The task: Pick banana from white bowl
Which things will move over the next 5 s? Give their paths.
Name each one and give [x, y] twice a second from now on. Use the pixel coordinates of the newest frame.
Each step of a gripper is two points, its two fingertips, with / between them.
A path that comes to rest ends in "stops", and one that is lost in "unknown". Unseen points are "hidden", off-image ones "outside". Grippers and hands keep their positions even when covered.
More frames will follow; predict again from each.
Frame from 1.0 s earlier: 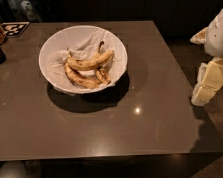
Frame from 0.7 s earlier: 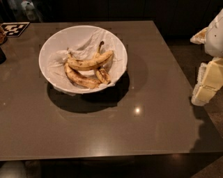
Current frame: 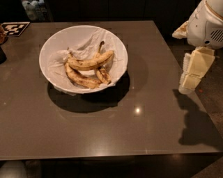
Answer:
robot gripper: [184, 91]/[174, 35] [169, 84]/[156, 35] [164, 82]/[152, 33] [136, 71]/[123, 27] [110, 65]/[99, 26] [105, 66]/[97, 29] [106, 73]/[101, 34] [105, 74]/[101, 38] [104, 71]/[101, 42] [101, 65]/[100, 49] [99, 64]/[98, 54]

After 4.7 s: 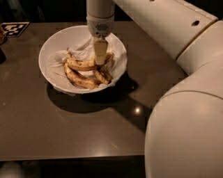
robot gripper: [100, 64]/[99, 52] [98, 65]/[98, 55] [97, 66]/[96, 58] [101, 62]/[99, 48] [101, 60]/[98, 37] [97, 61]/[94, 39] [95, 66]/[93, 44] [94, 70]/[93, 50] [94, 71]/[94, 56] [94, 70]/[94, 60] [98, 70]/[98, 59]

